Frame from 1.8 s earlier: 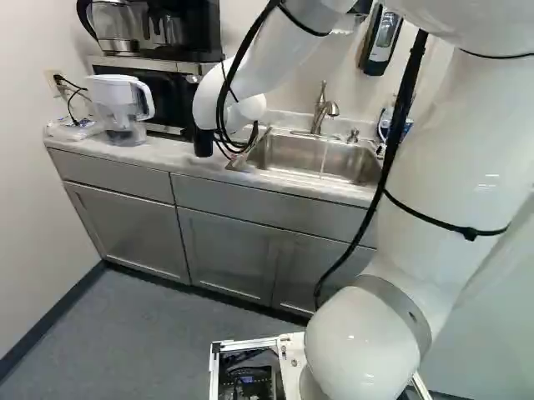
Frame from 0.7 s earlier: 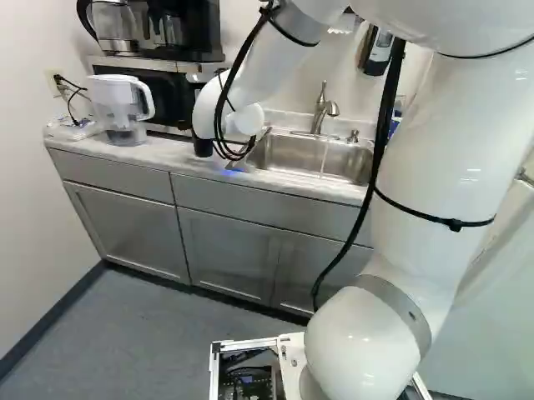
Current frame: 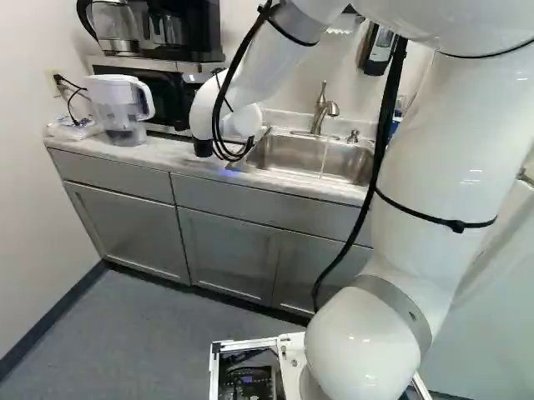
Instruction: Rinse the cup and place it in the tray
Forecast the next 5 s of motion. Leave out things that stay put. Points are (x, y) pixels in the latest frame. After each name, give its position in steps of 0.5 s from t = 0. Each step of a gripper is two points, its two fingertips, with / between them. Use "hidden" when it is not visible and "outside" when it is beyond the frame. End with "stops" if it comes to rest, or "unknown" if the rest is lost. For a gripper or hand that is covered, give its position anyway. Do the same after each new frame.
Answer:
dark cup: (203, 142) (203, 142) (203, 142) (203, 142) (204, 138) (206, 133) (214, 125) (225, 114) (239, 112) (251, 112) (264, 113)
robot gripper: (185, 131)/(218, 134) (188, 132)/(216, 134) (193, 132)/(212, 134) (193, 132)/(212, 134) (194, 128)/(214, 130) (196, 124)/(216, 127) (204, 116)/(224, 118) (215, 105)/(235, 107) (229, 103)/(249, 106) (241, 103)/(261, 106) (254, 104)/(275, 106)

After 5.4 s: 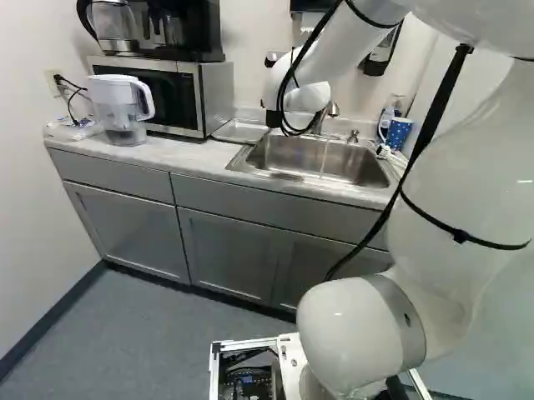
dark cup: (275, 113) (286, 120) (292, 129) (297, 139) (304, 148) (311, 149) (318, 150) (325, 150) (330, 151) stops
robot gripper: (264, 104)/(285, 107) (277, 111)/(297, 113) (283, 120)/(303, 123) (288, 130)/(308, 132) (295, 139)/(315, 142) (302, 140)/(322, 142) (310, 140)/(330, 143) (317, 141)/(337, 144) (322, 142)/(342, 144) stops

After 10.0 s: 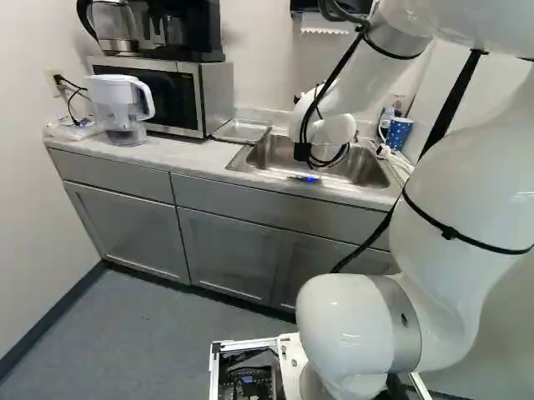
dark cup: (304, 148) (298, 137) (293, 128) (291, 119) (292, 114) (292, 109) (291, 108) (290, 107) (288, 105) (287, 102) (287, 99)
robot gripper: (295, 138)/(315, 141) (289, 127)/(309, 130) (284, 119)/(304, 122) (282, 111)/(302, 113) (282, 105)/(302, 108) (283, 101)/(303, 103) (283, 98)/(302, 104) (285, 96)/(302, 106) (288, 93)/(300, 107) (290, 91)/(299, 107) (292, 88)/(297, 107)

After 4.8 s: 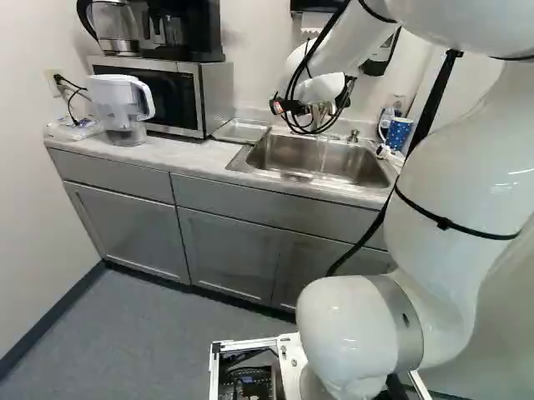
dark cup: (287, 101) (287, 97) (288, 93) (288, 93) (288, 93) (289, 90) (288, 93) (288, 96) (287, 99) (287, 102) (288, 104)

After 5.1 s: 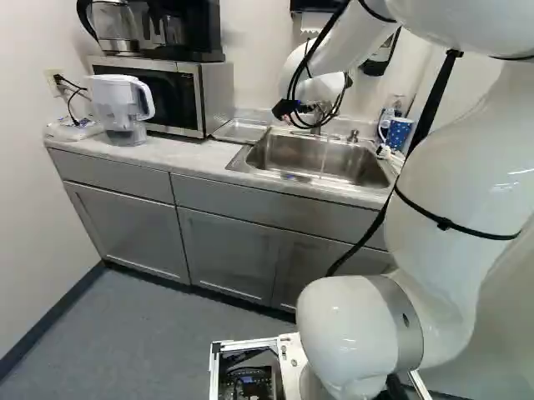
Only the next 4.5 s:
dark cup: (288, 105) (290, 107) (290, 108) (292, 108) (285, 108) (273, 106) (261, 106) (252, 108) (250, 116) (249, 123)
robot gripper: (287, 93)/(300, 107) (285, 96)/(302, 106) (283, 99)/(303, 104) (283, 100)/(303, 103) (276, 99)/(296, 102) (264, 98)/(283, 100) (252, 98)/(271, 101) (242, 101)/(261, 103) (241, 109)/(259, 111) (240, 116)/(259, 118)

